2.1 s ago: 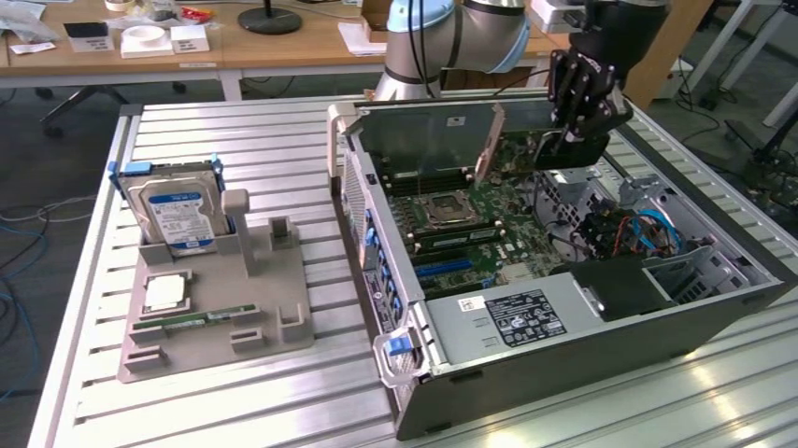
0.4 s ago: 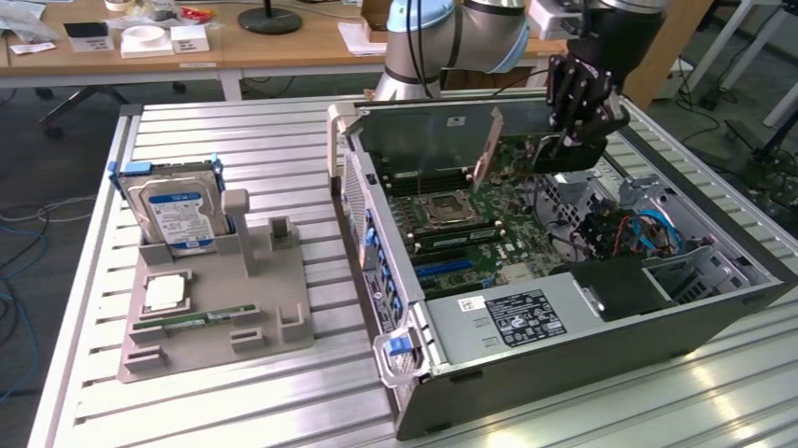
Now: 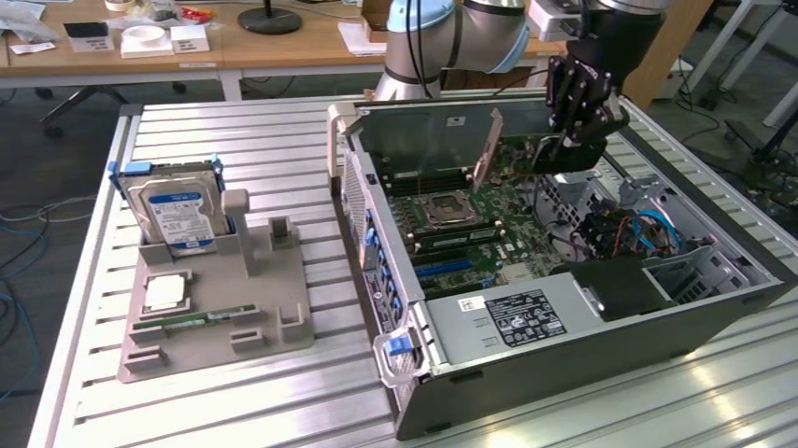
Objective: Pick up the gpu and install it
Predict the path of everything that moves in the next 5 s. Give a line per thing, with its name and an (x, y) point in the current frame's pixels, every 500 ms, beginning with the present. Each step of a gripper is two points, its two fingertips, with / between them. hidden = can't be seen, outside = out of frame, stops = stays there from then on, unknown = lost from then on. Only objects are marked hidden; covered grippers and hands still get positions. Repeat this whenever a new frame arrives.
graphics card: (536, 153) (536, 153) (535, 154) (532, 158) (524, 161) (517, 164) (517, 165) (519, 168) stops
black robot gripper: (566, 149)/(562, 141) (566, 149)/(562, 141) (565, 151)/(561, 142) (562, 153)/(559, 144) (554, 157)/(551, 149) (547, 161)/(544, 152) (547, 162)/(544, 153) (549, 164)/(545, 156) stops

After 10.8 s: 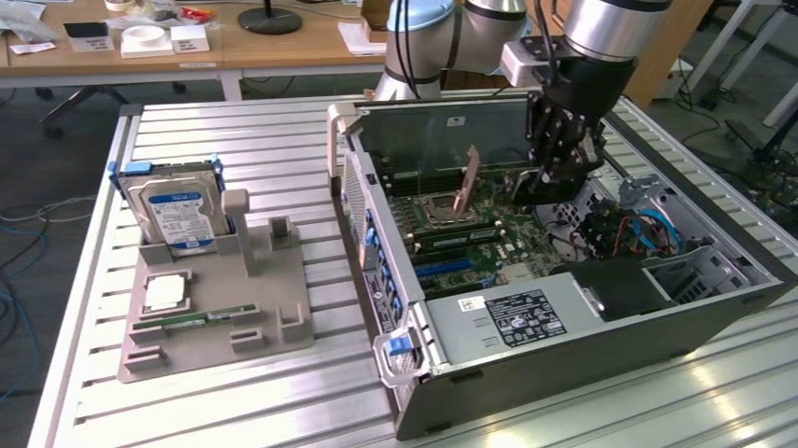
graphics card: (515, 185) (515, 186) (515, 187) (511, 188) (506, 191) (503, 195) stops
black robot gripper: (545, 184)/(541, 175) (545, 185)/(541, 176) (545, 185)/(541, 177) (541, 187)/(537, 178) (536, 190)/(532, 181) (533, 194)/(530, 185) stops

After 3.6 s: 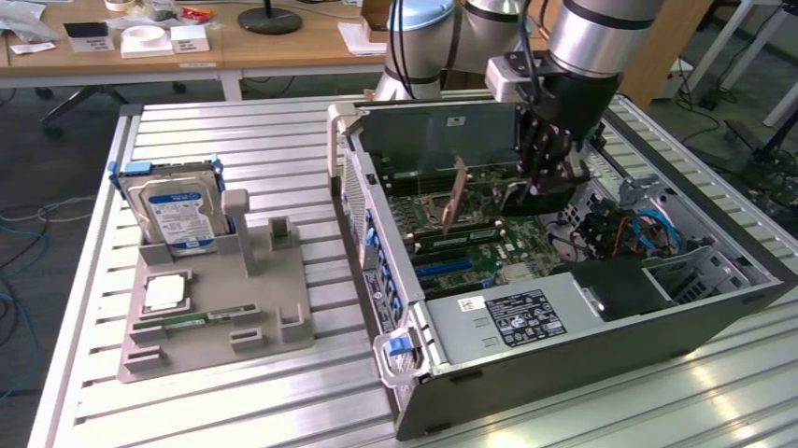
graphics card: (503, 198) (503, 199) (503, 199) (503, 200) (502, 202) (497, 205) (494, 206) (492, 207) (489, 208) stops
black robot gripper: (532, 197)/(529, 188) (533, 197)/(529, 189) (533, 198)/(529, 189) (533, 199)/(530, 190) (532, 201)/(528, 192) (527, 205)/(523, 196) (524, 206)/(520, 197) (522, 206)/(518, 198) (519, 207)/(515, 198) stops

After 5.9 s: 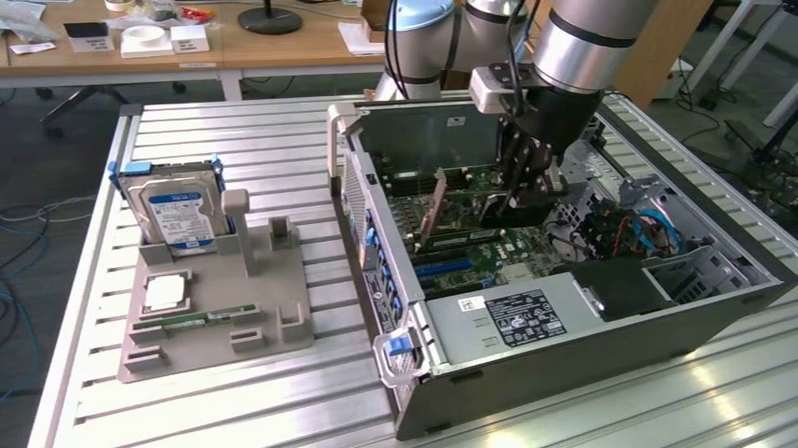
graphics card: (484, 209) (484, 210) (484, 211) (484, 212) (484, 213) (483, 213) (481, 214) (478, 215) (472, 218) (467, 220) (462, 221)
black robot gripper: (514, 209)/(510, 200) (514, 210)/(510, 201) (514, 211)/(510, 202) (514, 211)/(510, 202) (514, 212)/(510, 203) (513, 212)/(509, 204) (511, 214)/(507, 205) (507, 215)/(504, 207) (502, 217)/(498, 208) (497, 219)/(493, 210) (492, 220)/(488, 212)

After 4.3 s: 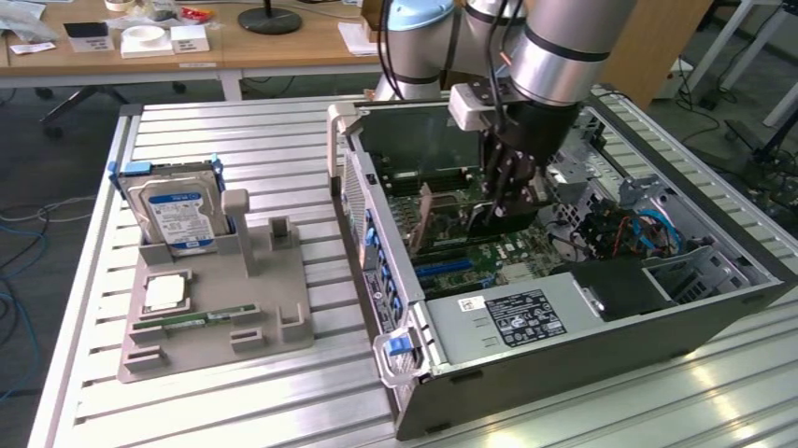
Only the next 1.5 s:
black robot gripper: (499, 218)/(495, 209) (494, 220)/(490, 211) (489, 222)/(485, 213) (484, 224)/(480, 215)

